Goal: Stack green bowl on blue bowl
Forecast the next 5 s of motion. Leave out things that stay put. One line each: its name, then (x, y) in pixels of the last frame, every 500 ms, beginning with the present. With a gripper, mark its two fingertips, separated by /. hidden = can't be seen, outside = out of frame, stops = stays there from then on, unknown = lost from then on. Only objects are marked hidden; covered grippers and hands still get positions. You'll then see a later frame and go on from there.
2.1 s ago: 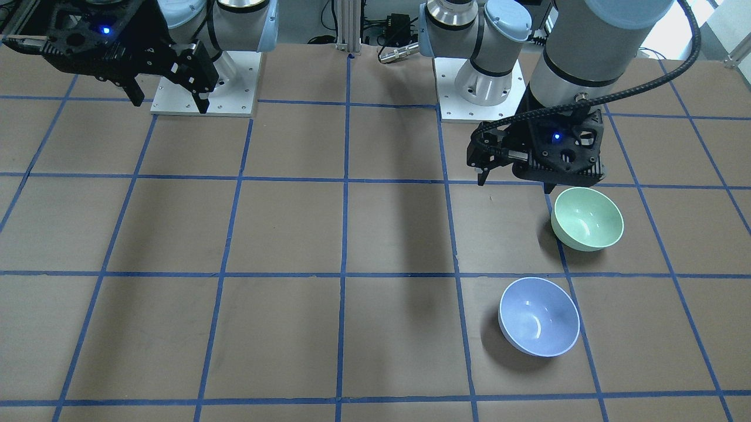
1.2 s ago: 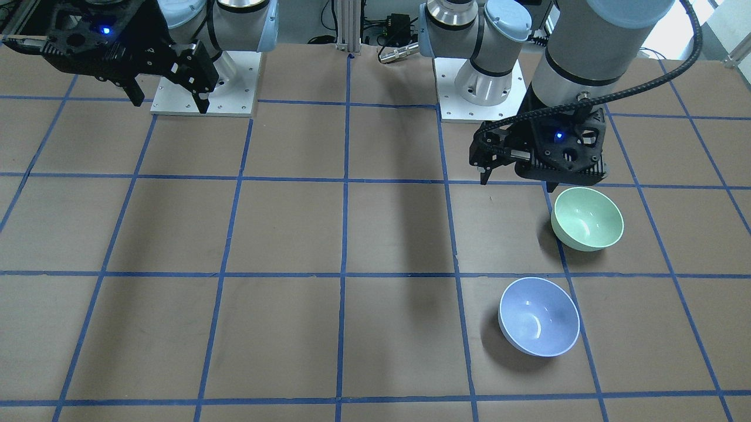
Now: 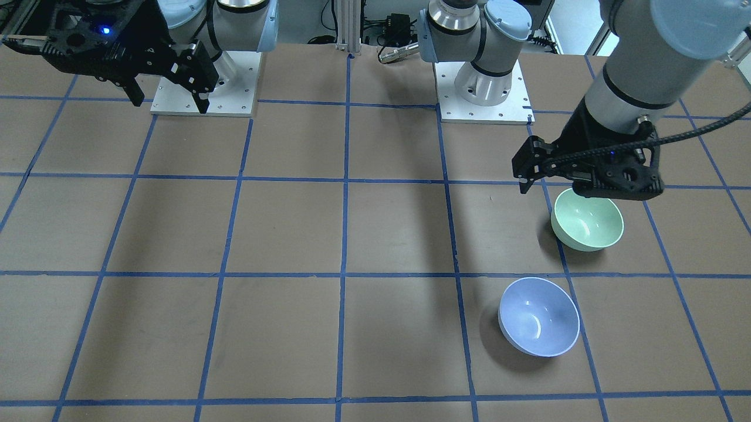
robot's left gripper: (581, 193)/(524, 189) (641, 199)/(589, 194) (650, 217)/(606, 211) (652, 215)/(612, 208) (644, 219)/(606, 214) (630, 222)/(596, 217) (624, 226)/(592, 221) (613, 227)/(587, 223) (604, 226)/(589, 224) (598, 226)/(594, 225) (598, 226)/(594, 226)

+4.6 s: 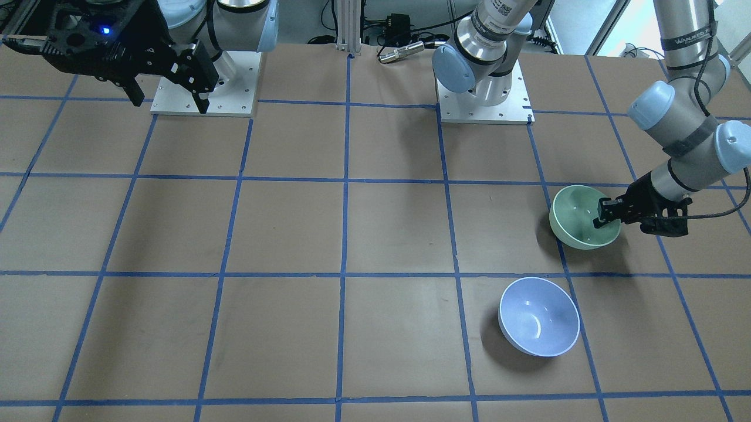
green bowl: (584, 217) (589, 219) (593, 221) (598, 230) (603, 247) (598, 265) (589, 281) (578, 295) (567, 310) (558, 312) (548, 313)
robot's left gripper: (598, 226)/(594, 225) (598, 226)/(594, 226) (608, 229)/(604, 228) (621, 234)/(617, 233) (623, 249)/(620, 249) (621, 267)/(618, 268) (602, 289)/(599, 289) (586, 307)/(583, 307) (582, 311)/(579, 311) stops

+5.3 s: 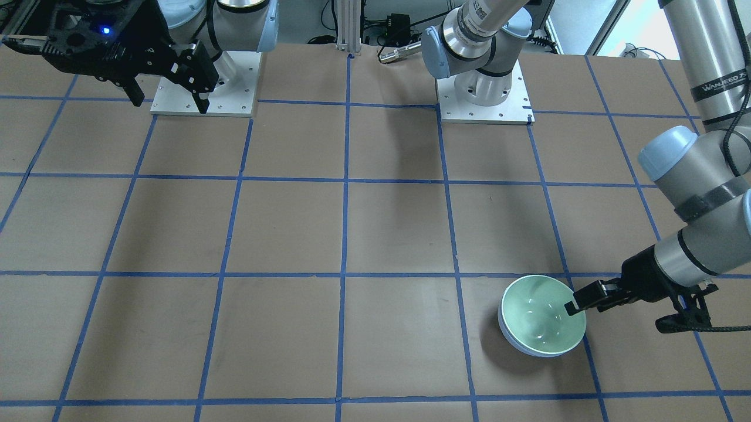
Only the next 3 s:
robot's left gripper: (590, 309)/(569, 311) (606, 299)/(567, 301) (588, 260)/(539, 263) (554, 221)/(501, 222) (547, 186)/(491, 185) (551, 173)/(494, 172) (554, 170)/(497, 169)

